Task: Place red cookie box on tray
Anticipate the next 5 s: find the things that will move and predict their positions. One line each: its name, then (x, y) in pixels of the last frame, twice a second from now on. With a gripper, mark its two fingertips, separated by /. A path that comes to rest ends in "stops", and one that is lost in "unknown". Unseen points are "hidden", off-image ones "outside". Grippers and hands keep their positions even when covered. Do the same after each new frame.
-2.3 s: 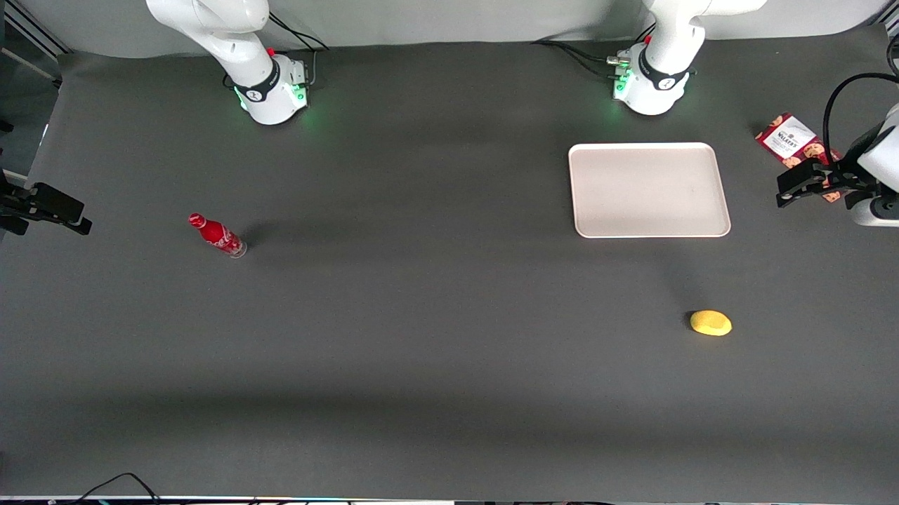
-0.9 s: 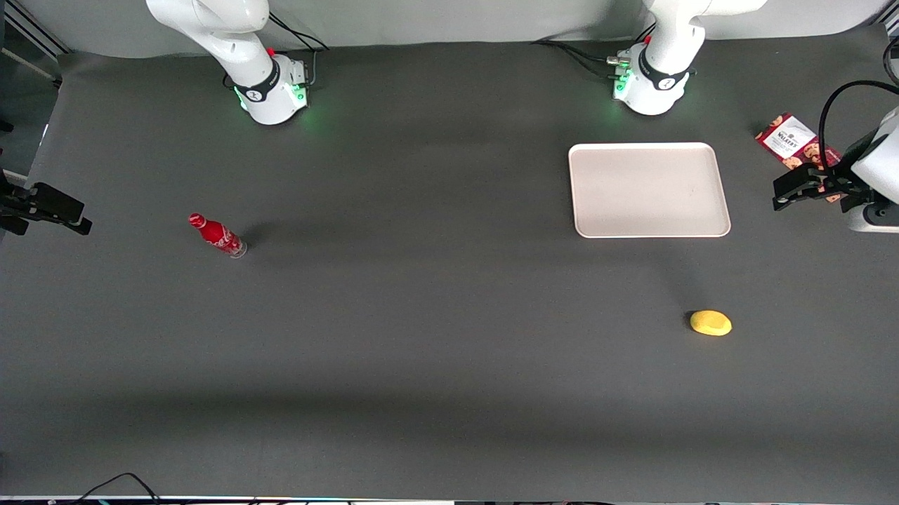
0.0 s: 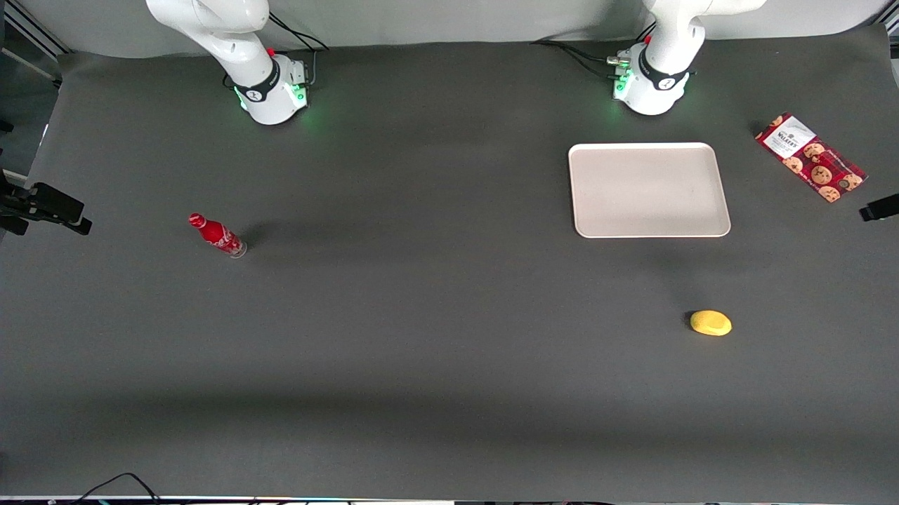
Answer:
red cookie box: (811, 157) (811, 157) (811, 157) (811, 157) (811, 157) (811, 157) (811, 157) (814, 157) (829, 160) (870, 167) hidden
right gripper: (861, 212)/(864, 219) (866, 195)/(881, 202) (842, 178)/(854, 182) (821, 161)/(831, 163) (815, 157)/(825, 158) (811, 157)/(819, 159) (807, 156)/(815, 157) (811, 154)/(813, 157) (828, 154)/(825, 159) (868, 157)/(865, 163) outside

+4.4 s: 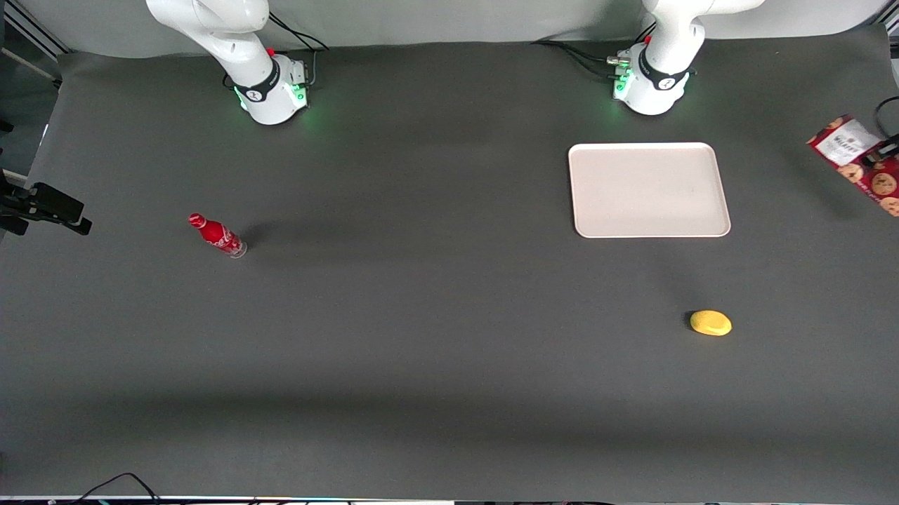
red cookie box: (870, 167) hidden (871, 174) (824, 178) (760, 178) (727, 178) (715, 179) (712, 178) stops
right gripper: (868, 157)/(865, 163) outside (871, 168)/(868, 174) (822, 168)/(821, 176) (757, 162)/(758, 170) (721, 162)/(724, 169) (706, 166)/(711, 171) (703, 166)/(708, 172) (700, 166)/(705, 173) (695, 167)/(706, 173) (716, 172)/(723, 178)

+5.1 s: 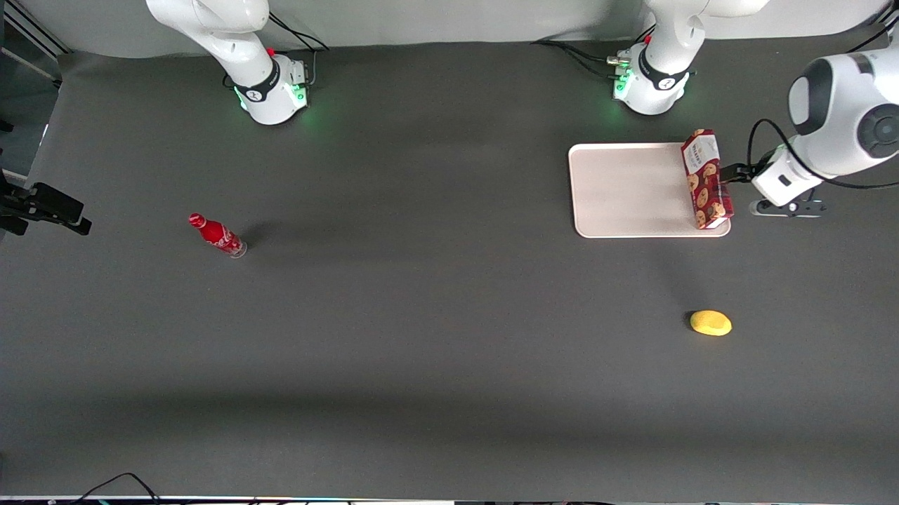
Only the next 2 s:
right gripper: (721, 173)/(728, 178) (759, 171)/(764, 188) (749, 196)/(756, 215) (749, 184)/(753, 205) (750, 171)/(750, 195)

